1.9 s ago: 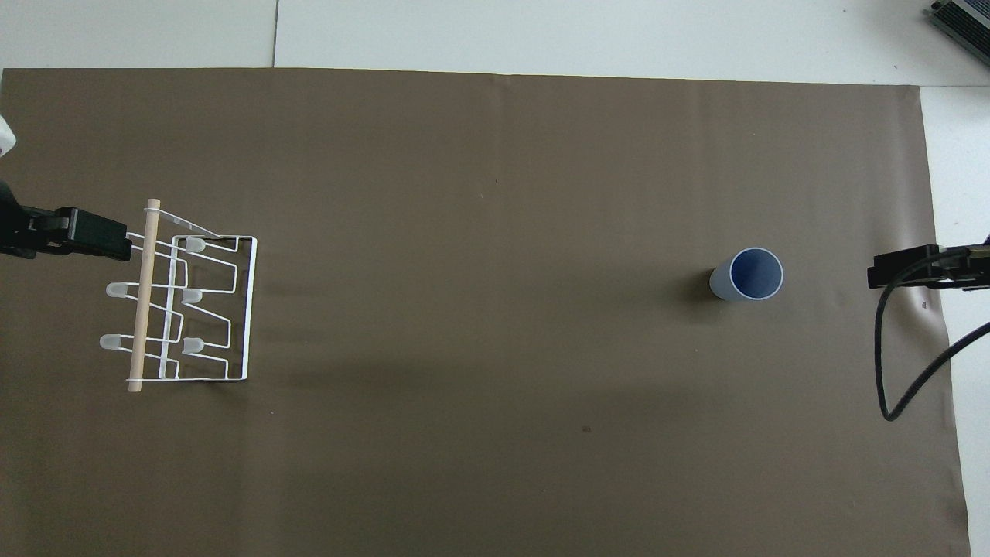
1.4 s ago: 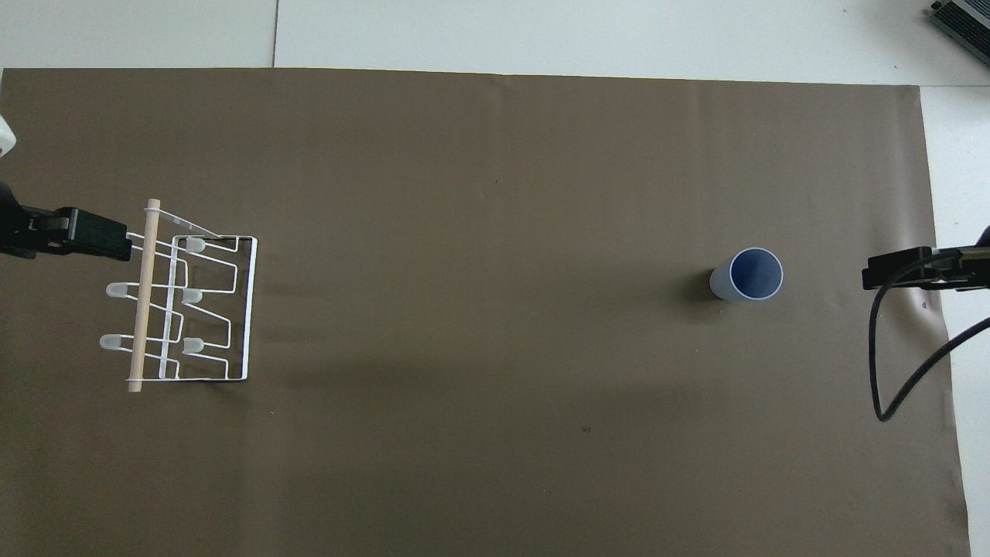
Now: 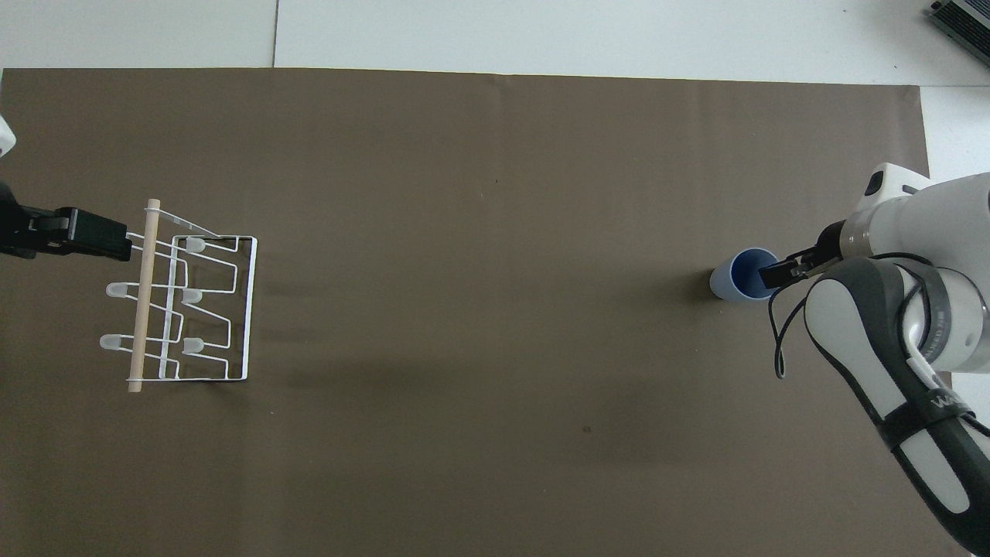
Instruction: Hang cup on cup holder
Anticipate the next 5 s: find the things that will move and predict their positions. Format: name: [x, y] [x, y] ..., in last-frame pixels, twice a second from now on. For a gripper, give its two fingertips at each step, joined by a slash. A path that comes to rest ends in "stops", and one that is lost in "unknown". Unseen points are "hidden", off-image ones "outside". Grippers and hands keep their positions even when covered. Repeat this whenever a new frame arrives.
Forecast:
light blue cup: [747, 275] [747, 275] [747, 275] [747, 275] [746, 269] [722, 250] [666, 240] [600, 249] [553, 259] [515, 265] [476, 275]
robot's left gripper: [120, 248]/[29, 246] [120, 248]/[29, 246] [116, 247]/[25, 246] [112, 249]/[22, 249] [125, 255]/[35, 253] [131, 259]/[42, 256] [161, 271]/[84, 248] [227, 286]/[172, 236] [267, 306]/[237, 233] [323, 310]/[303, 228] [372, 310]/[353, 225]
robot's right gripper: [817, 250]/[765, 273] [810, 257]/[760, 278] [792, 262]/[758, 274] [784, 264]/[757, 273] [770, 269]/[768, 269] [760, 236]/[758, 237] [693, 240]/[692, 240] [631, 254]/[631, 254] [592, 274]/[592, 273] [539, 279]/[539, 278] [511, 290]/[511, 289]

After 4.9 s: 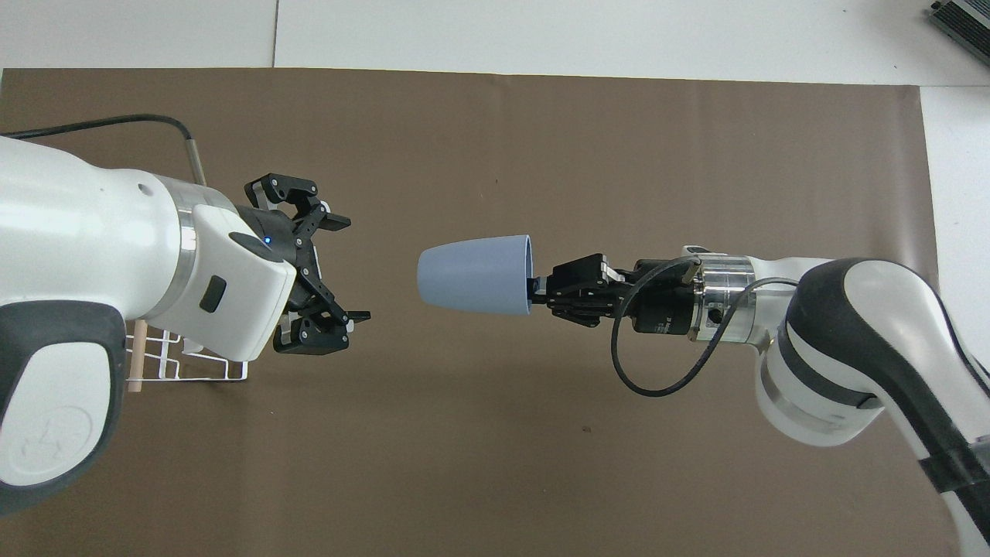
light blue cup: [476, 275] [476, 275] [477, 275] [480, 275] [481, 277] [486, 278] [492, 281] [495, 285] [469, 282] [294, 255] [266, 252]
robot's left gripper: [359, 310]/[340, 225] [404, 310]/[380, 224] [445, 319]/[419, 235] [472, 323]/[443, 242] [481, 321]/[451, 243] [483, 314]/[457, 246] [490, 319]/[464, 258] [489, 321]/[463, 261] [412, 307]/[385, 253] [296, 287]/[267, 233] [215, 296]/[193, 240]
robot's right gripper: [512, 290]/[512, 288] [512, 290]/[511, 289] [512, 290]/[512, 289] [514, 291]/[514, 290] [515, 292]/[515, 291] [518, 293]/[518, 291] [521, 293]/[521, 278] [551, 292]/[549, 257] [601, 271]/[579, 245] [693, 262]/[645, 253] [830, 256]/[763, 256]

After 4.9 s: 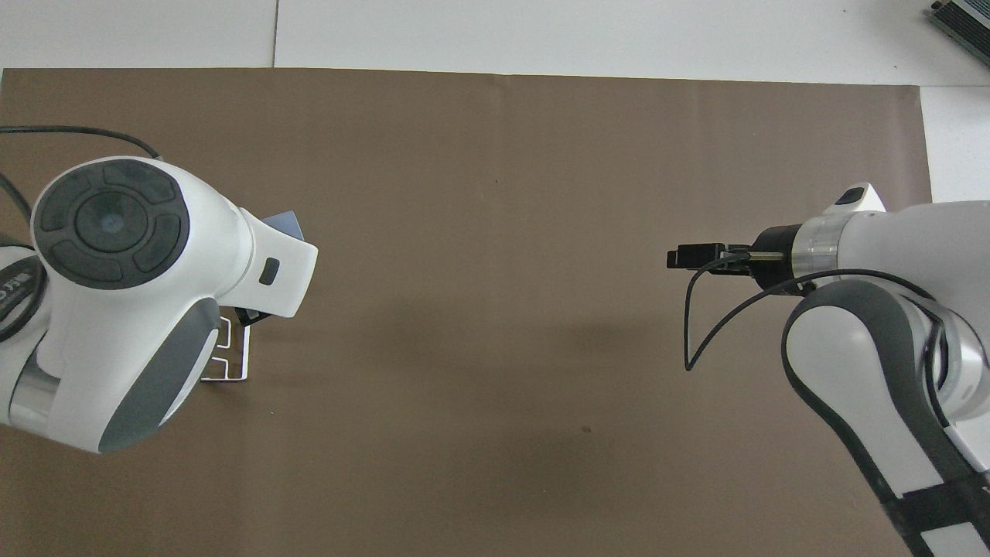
light blue cup: [266, 252] hidden hidden hidden hidden hidden [220, 260] stops
robot's left gripper: [224, 296]/[199, 240] [168, 282]/[159, 223] [127, 271]/[128, 212] [147, 264]/[151, 209] [159, 268]/[165, 202] [174, 270]/[168, 202] [205, 274]/[166, 212] [205, 263]/[136, 223] [203, 274]/[125, 256] [167, 263]/[86, 252] [132, 250]/[45, 243]
robot's right gripper: [812, 257]/[748, 256] [927, 250]/[843, 253] [937, 257]/[850, 260] [923, 272]/[839, 272] [922, 277]/[839, 278] [927, 276]/[842, 276] [923, 271]/[839, 272] [927, 272]/[843, 273] [927, 272]/[843, 273] [928, 272]/[843, 273] [974, 279]/[882, 279]

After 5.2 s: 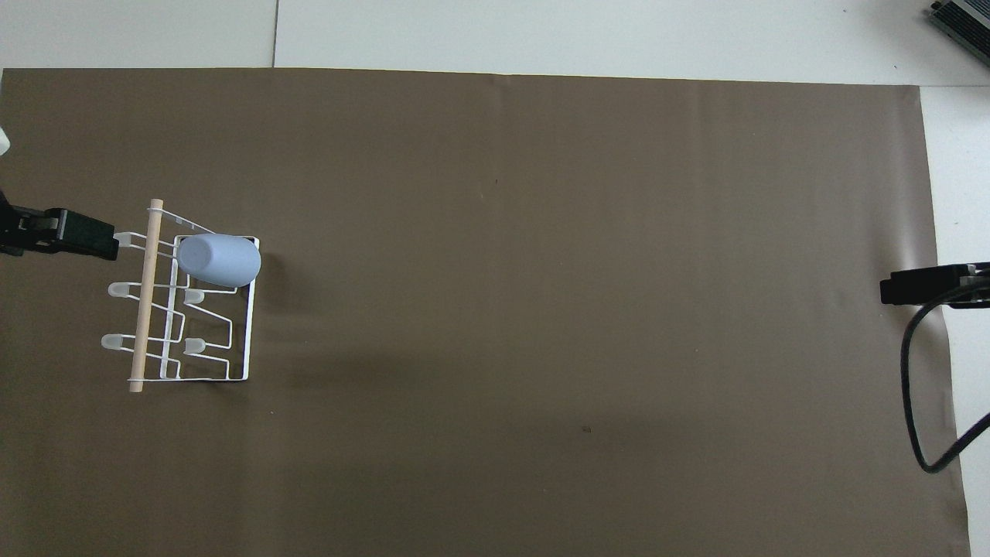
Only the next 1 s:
robot's right gripper: [983, 291]/[889, 291] [974, 293]/[881, 294] [957, 279]/[866, 280]

